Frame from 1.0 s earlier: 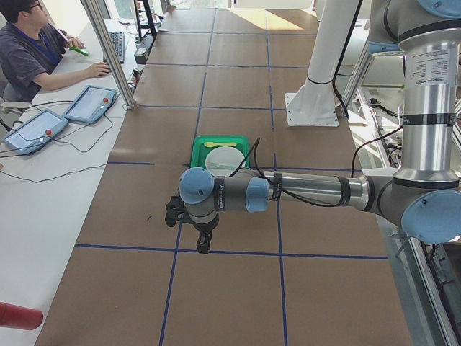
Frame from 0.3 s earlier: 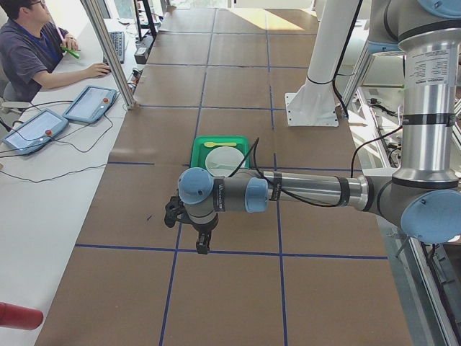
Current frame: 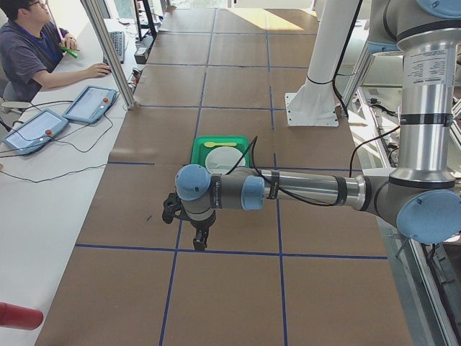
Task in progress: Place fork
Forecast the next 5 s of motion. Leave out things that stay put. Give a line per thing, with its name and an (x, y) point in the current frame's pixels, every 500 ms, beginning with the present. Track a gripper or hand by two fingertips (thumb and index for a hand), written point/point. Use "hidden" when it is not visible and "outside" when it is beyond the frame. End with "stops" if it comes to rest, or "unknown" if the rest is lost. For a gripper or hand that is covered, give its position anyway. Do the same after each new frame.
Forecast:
pale green plastic fork: (225, 166) hidden hidden (225, 166) (225, 166) (225, 166) (225, 166) (225, 165) (224, 164) (217, 166) (218, 176)
black robot gripper: (199, 250)/(200, 247) (197, 224)/(199, 221) (203, 203)/(205, 199) (210, 182)/(211, 178) (216, 173)/(217, 169) (221, 173)/(222, 169) (225, 172)/(226, 168) (228, 168)/(228, 165) (227, 166)/(227, 164) (220, 170)/(220, 167) (219, 184)/(220, 181)
human hand on the right: (104, 64)/(111, 68) (104, 61)/(111, 64) (104, 54)/(111, 55) (104, 48)/(111, 46) (106, 43)/(113, 40) (109, 40)/(116, 37) (104, 40)/(110, 37) (77, 47)/(80, 45) (65, 53)/(69, 51) stops

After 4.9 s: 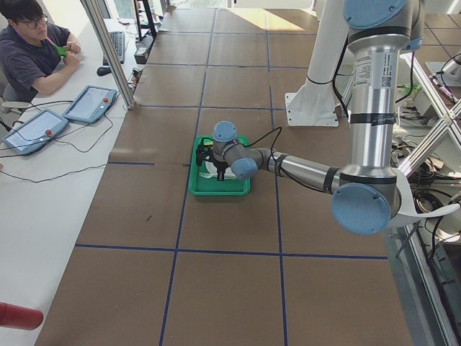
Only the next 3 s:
black robot gripper: (220, 180)/(220, 177) (217, 194)/(217, 190) (214, 208)/(214, 204) (212, 226)/(212, 221) (211, 249)/(212, 244) (210, 269)/(211, 264) (207, 267)/(208, 262)

